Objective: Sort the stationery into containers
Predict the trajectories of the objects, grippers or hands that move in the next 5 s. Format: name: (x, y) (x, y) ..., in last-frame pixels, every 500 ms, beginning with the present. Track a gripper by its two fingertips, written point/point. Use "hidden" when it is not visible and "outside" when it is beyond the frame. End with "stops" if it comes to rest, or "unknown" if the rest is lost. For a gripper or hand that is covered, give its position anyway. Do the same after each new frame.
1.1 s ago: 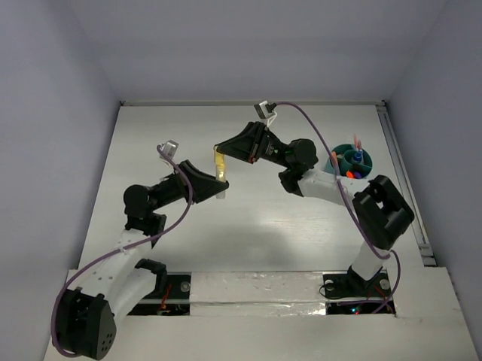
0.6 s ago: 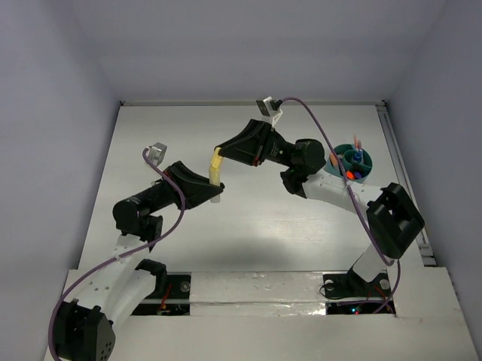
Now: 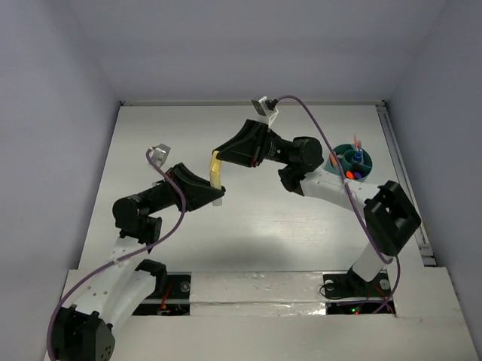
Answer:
yellow highlighter: (216, 178) (218, 182) (220, 183) (221, 185) (220, 188) (218, 190) (216, 193) (217, 196) (242, 177) (267, 157) hidden
left gripper: (225, 193)/(224, 188) (226, 196)/(225, 191) (228, 196)/(226, 192) (228, 197)/(226, 194) (226, 199)/(224, 196) (224, 201)/(222, 198) (224, 203)/(221, 200) (221, 192)/(212, 186) (218, 179)/(201, 169) (219, 181)/(197, 169) (221, 190)/(198, 176)
right gripper: (216, 157)/(213, 152) (216, 164)/(215, 158) (217, 166)/(218, 160) (218, 167)/(220, 162) (218, 170)/(221, 164) (216, 172)/(220, 167) (213, 176)/(217, 171) (214, 178)/(218, 175) (242, 160)/(246, 160) (290, 146)/(295, 145) (336, 153)/(342, 150)

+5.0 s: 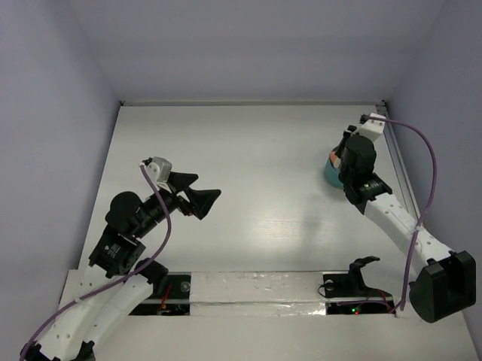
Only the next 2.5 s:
left gripper: (221, 191)/(198, 176) (220, 190)/(197, 177) (219, 190)/(195, 176) (218, 186)/(193, 175) (209, 176)/(182, 170) (184, 161)/(155, 157)
right gripper: (339, 153)/(345, 150) (336, 154)/(343, 154) (332, 154)/(340, 154) (324, 156)/(360, 157) (331, 136)/(361, 137) (350, 149)/(377, 145)

